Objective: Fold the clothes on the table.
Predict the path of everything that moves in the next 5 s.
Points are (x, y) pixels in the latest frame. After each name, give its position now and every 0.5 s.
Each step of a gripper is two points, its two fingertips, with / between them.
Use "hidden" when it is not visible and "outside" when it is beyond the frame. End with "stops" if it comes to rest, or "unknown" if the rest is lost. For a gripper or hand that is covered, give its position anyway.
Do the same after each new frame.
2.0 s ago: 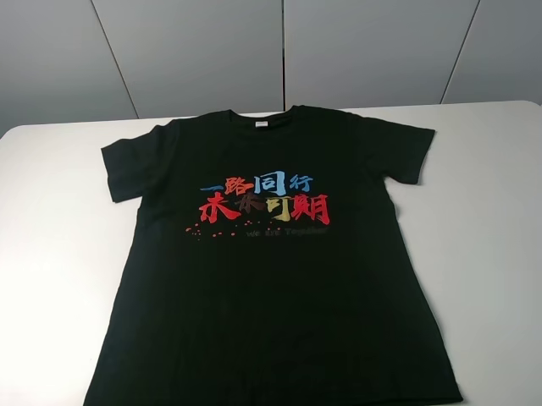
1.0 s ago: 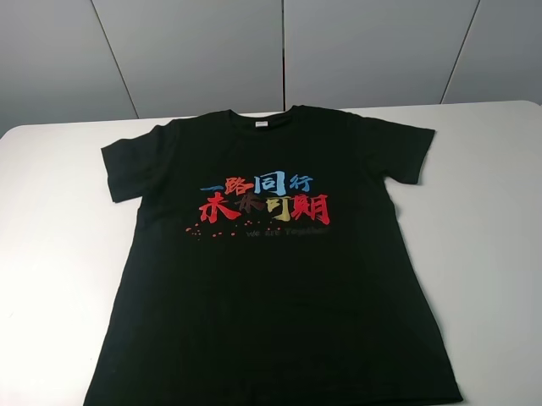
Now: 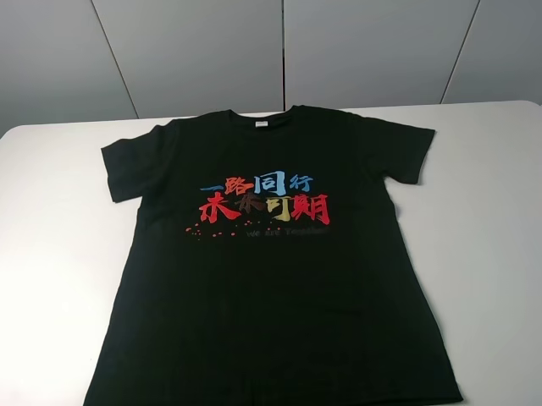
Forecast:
left gripper: outside outside (61, 133)/(58, 129) (102, 159)/(94, 154) (170, 204)/(156, 195) (165, 220)/(147, 210) (162, 230)/(148, 221) (161, 226)/(154, 221) (162, 220)/(157, 218) stops
right gripper: outside outside (492, 130)/(497, 133) (426, 149)/(432, 151) (389, 187)/(397, 186) (387, 183)/(396, 183) (386, 182)/(395, 182) (386, 185)/(401, 182) (375, 199)/(400, 190) (353, 219)/(377, 209) (352, 234)/(367, 223)

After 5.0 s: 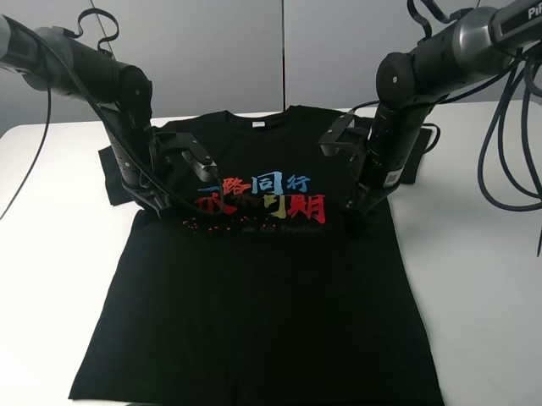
black printed T-shirt: (262, 264) (263, 262) (271, 248) (280, 208) (288, 127) (282, 95) (277, 152) (273, 213) (273, 237) (276, 227) (283, 218)
left gripper: (162, 220)/(157, 217) (162, 220)/(157, 217) (171, 209)/(166, 206) (179, 167)/(174, 165) (175, 74)/(170, 72) (150, 39)/(144, 38) (130, 135)/(124, 135) (119, 221)/(113, 223) (124, 248)/(118, 250) (155, 211)/(150, 212) (164, 195)/(156, 196)
right gripper: (351, 234)/(368, 223) (356, 225)/(362, 224) (355, 203)/(361, 202) (358, 155)/(364, 155) (372, 67)/(378, 67) (397, 42)/(404, 43) (423, 137)/(430, 140) (422, 208)/(428, 212) (404, 231)/(411, 235) (383, 224)/(390, 227) (379, 202)/(390, 202)

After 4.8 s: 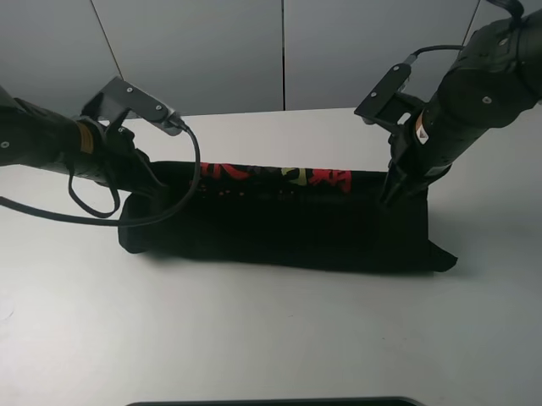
black printed T-shirt: (283, 217) (285, 221) (285, 222) (285, 222) (284, 223) (283, 222) (292, 220) (339, 210) (375, 191) (336, 187) (289, 206)
left gripper: (171, 196)/(166, 198) (150, 193)/(135, 191) (141, 199)/(112, 195) (139, 209)/(97, 204) stops
right gripper: (379, 205)/(384, 207) (380, 197)/(403, 191) (380, 199)/(430, 192) (377, 221)/(442, 215) (371, 244)/(430, 236) (377, 247)/(407, 243) (395, 241)/(404, 241) (442, 216)/(450, 217) (458, 175)/(465, 176) (364, 159)/(370, 162) (276, 194)/(282, 196)

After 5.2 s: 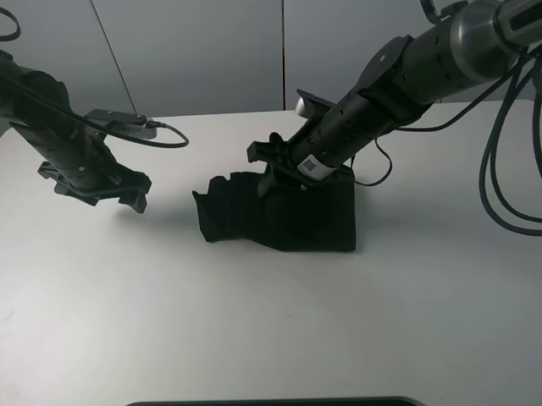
left gripper: (140, 211)/(93, 206) (142, 209)/(96, 203) (158, 200)/(112, 197) (221, 165)/(177, 159) (249, 177)/(211, 162) (239, 187)/(205, 166) (209, 172)/(168, 150) (202, 126)/(157, 109) (122, 135)/(72, 125) (18, 179)/(0, 176) outside
right gripper: (259, 195)/(266, 197) (250, 157)/(300, 156) (327, 178)/(380, 156) (399, 181)/(470, 155) (414, 180)/(488, 159) (413, 179)/(487, 162) (416, 175)/(491, 157) (426, 160)/(504, 140) outside outside outside

